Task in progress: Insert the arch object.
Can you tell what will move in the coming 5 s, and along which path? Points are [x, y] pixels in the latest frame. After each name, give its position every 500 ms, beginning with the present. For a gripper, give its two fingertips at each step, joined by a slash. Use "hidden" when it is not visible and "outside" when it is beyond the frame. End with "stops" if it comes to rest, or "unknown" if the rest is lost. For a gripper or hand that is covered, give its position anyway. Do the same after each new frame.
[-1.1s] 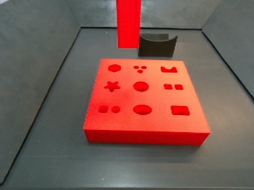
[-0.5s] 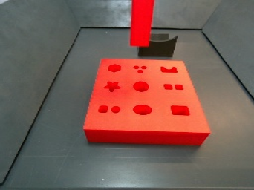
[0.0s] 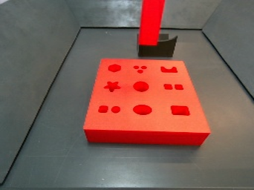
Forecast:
red arch peg: [152, 7] [164, 16] [174, 22] [185, 28] [193, 32] [193, 28] [191, 27] [185, 34] [181, 38] [177, 41] [175, 48]
gripper: outside outside outside [199, 14]/[181, 15] [211, 11]/[192, 12] [217, 3]/[198, 4] [205, 7]/[186, 7] [199, 16]/[181, 15] [192, 20]/[175, 19] [191, 23]/[174, 22] [186, 32]/[170, 31]

